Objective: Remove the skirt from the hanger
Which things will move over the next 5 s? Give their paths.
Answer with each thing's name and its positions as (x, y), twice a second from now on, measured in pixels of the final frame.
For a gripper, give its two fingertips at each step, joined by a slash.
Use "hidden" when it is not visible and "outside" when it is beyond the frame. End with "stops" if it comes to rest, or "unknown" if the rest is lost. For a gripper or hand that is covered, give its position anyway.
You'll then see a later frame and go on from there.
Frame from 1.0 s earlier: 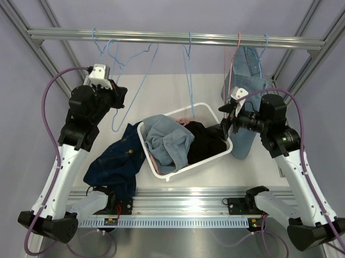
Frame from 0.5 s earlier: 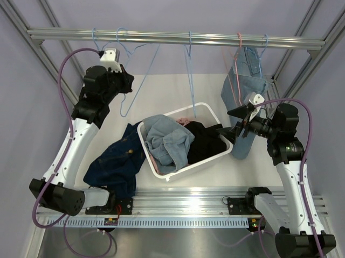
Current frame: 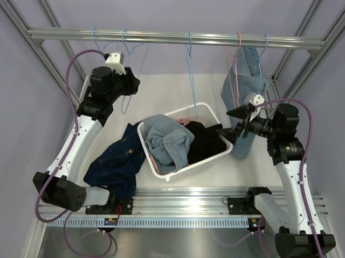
dark blue denim skirt: (118, 163) (118, 163) (118, 163) (118, 163) (119, 163) (114, 151) (127, 138) (154, 126) (175, 137) stops
light blue wire hanger: (133, 71) (134, 73) (126, 73) (136, 73) (129, 73) (126, 73) (131, 73) (134, 73) (133, 73) (131, 73) (129, 73)
robot's left gripper: (131, 80)/(138, 80) (111, 102)/(131, 104) (110, 151)/(128, 144) (112, 167)/(127, 158) (117, 157)/(118, 157) (110, 132)/(110, 132) (122, 106)/(122, 106) (176, 99)/(176, 99) (181, 137)/(181, 137) (182, 150)/(188, 153) (163, 130)/(179, 140)
robot's right gripper: (217, 130)/(226, 113) (219, 129)/(229, 112) (220, 130)/(229, 113) (220, 131)/(230, 113) (221, 131)/(231, 113) (221, 131)/(231, 113) (221, 130)/(231, 113) (222, 130)/(232, 112) (223, 129)/(234, 112) (225, 127)/(236, 112) (230, 128)/(243, 113)

